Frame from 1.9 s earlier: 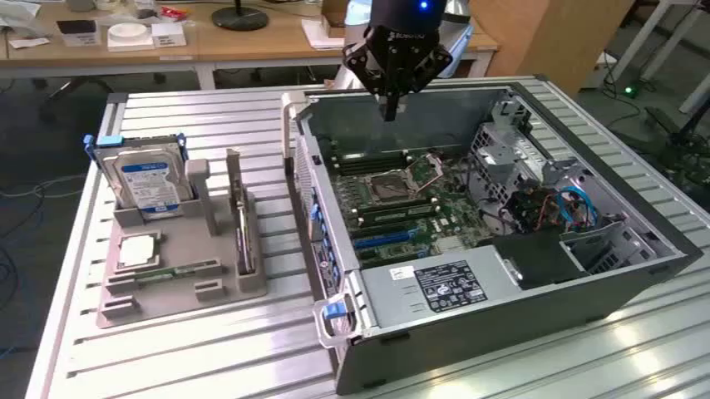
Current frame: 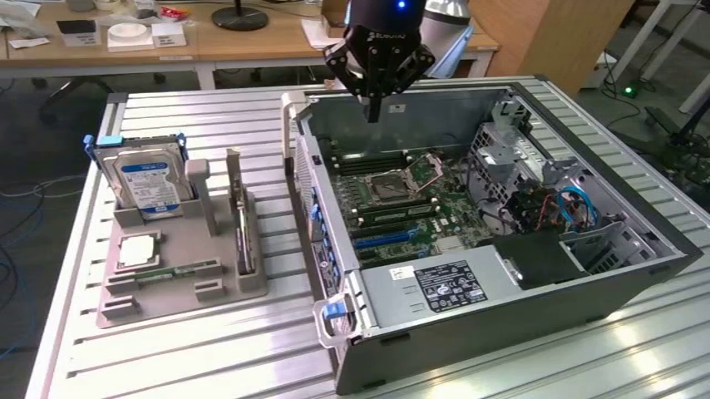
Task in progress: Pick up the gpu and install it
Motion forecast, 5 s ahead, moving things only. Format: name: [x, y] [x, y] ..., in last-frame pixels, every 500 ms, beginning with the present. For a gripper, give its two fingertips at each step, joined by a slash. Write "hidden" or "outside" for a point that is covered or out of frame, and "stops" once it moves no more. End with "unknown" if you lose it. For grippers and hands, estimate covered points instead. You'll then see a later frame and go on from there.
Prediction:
gripper: [370, 118]/[370, 118] [365, 118]/[365, 119] [360, 119]/[360, 119] [356, 119]/[355, 119] [352, 120]/[351, 120] [348, 120]/[347, 120] [343, 120]/[342, 120] [338, 121]/[338, 121] [334, 121]/[333, 121] [329, 122]/[328, 122] [324, 122]/[324, 122]

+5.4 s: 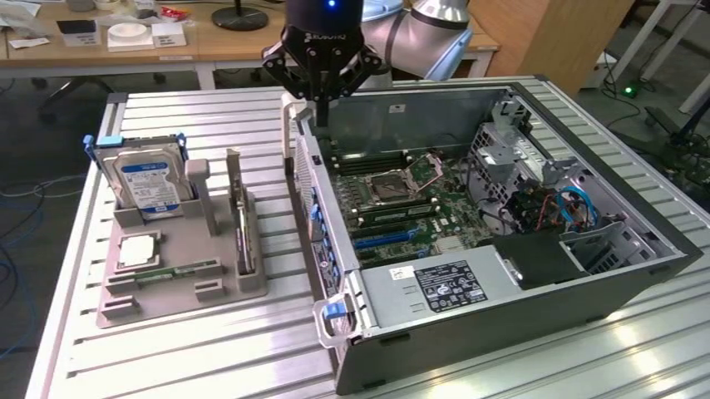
gripper: [321, 123]/[320, 123] [316, 123]/[316, 123] [312, 123]/[312, 124] [308, 124]/[307, 124] [303, 125]/[303, 125] [299, 125]/[299, 125] [295, 126]/[294, 126] [290, 126]/[290, 126] [285, 127]/[285, 127] [279, 127]/[278, 127] [273, 128]/[272, 128]

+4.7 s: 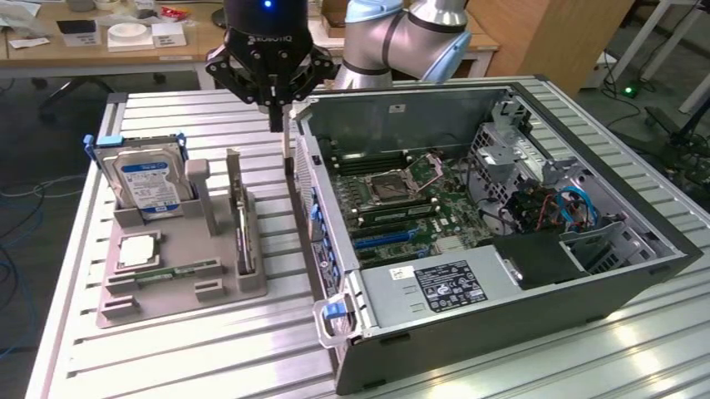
gripper: [277, 128]/[276, 128] [270, 128]/[269, 128] [263, 129]/[262, 129] [256, 130]/[255, 130] [249, 131]/[248, 131] [242, 132]/[241, 132] [234, 133]/[234, 133] [225, 133]/[225, 134] [219, 134]/[218, 134] stops

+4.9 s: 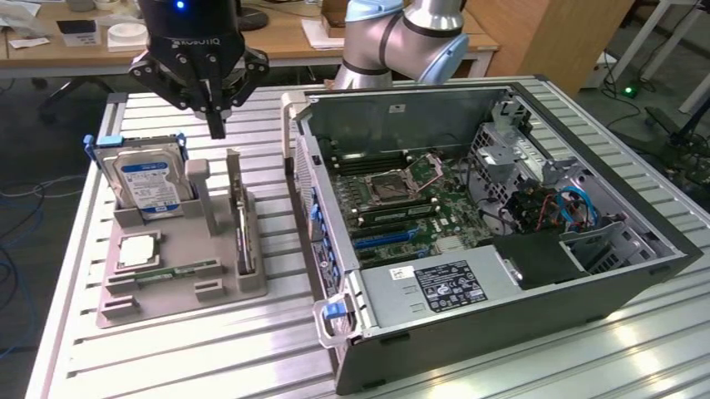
gripper: [219, 134]/[218, 134] [219, 134]/[218, 134] [225, 134]/[212, 135] [233, 133]/[203, 135] [241, 131]/[195, 134] [242, 132]/[191, 136] [241, 136]/[191, 140] [242, 142]/[193, 146] [243, 147]/[194, 151] [244, 151]/[195, 156] [244, 156]/[197, 161]

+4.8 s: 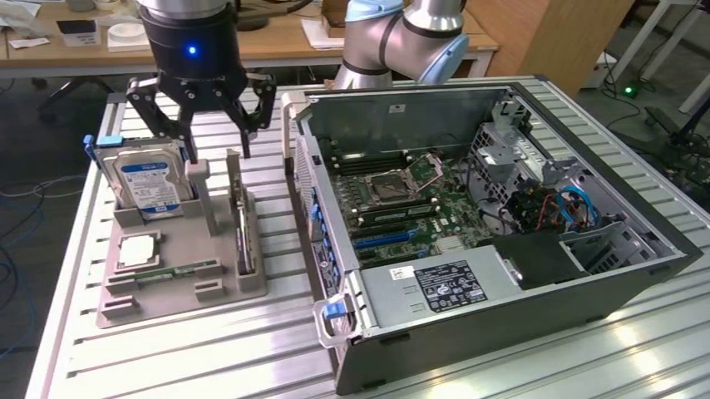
gripper: [244, 154]/[196, 159] [245, 159]/[198, 164] [245, 163]/[199, 167] [246, 168]/[200, 173] [247, 173]/[201, 179] [248, 181]/[203, 186] [249, 186]/[204, 191] [250, 190]/[206, 196] [251, 195]/[207, 201] [252, 200]/[209, 206] [253, 204]/[211, 210]

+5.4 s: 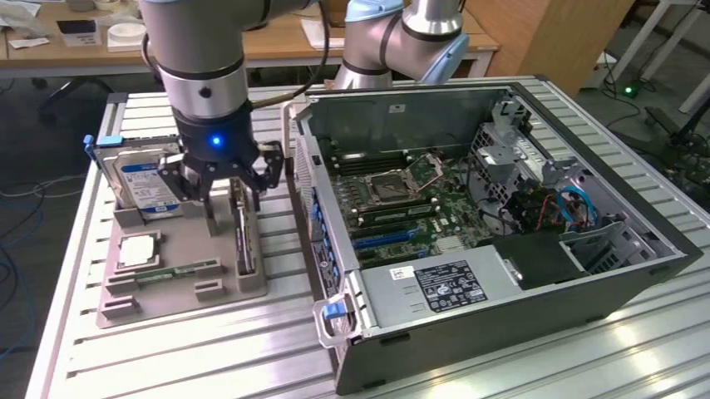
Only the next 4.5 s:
gripper: [255, 208]/[213, 214] [255, 212]/[214, 218] [256, 217]/[215, 223] [257, 221]/[216, 227] [259, 225]/[219, 231] [260, 229]/[221, 235] [260, 232]/[222, 238] [260, 232]/[222, 238] [258, 233]/[225, 238] [254, 235]/[229, 239]

